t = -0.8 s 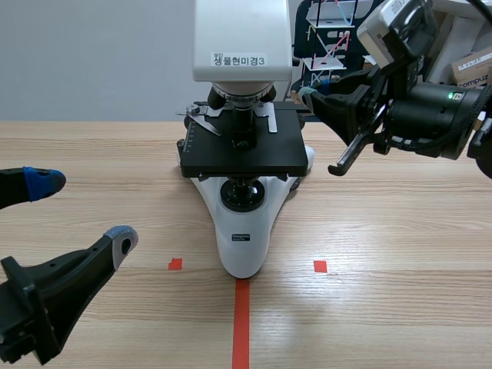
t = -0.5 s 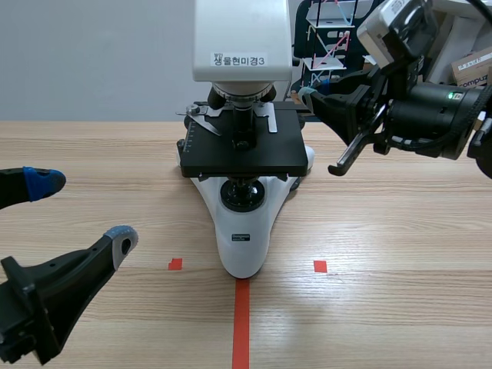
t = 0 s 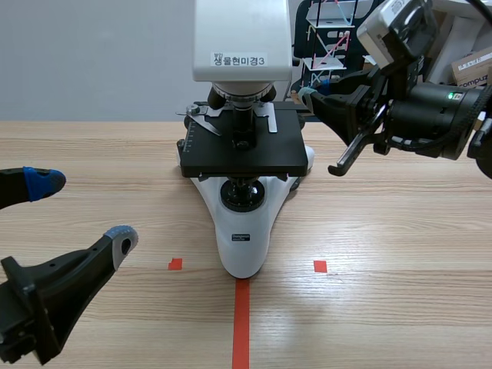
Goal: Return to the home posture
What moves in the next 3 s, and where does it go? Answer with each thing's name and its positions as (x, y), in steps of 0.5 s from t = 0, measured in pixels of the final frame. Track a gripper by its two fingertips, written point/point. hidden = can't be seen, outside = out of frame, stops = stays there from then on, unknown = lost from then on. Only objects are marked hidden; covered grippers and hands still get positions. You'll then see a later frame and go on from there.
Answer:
robot's right gripper: (314, 89)/(314, 89) (362, 136)/(372, 124) (423, 232)/(468, 170) (414, 260)/(458, 192) (414, 260)/(458, 192) (412, 264)/(455, 194) (409, 268)/(453, 198)

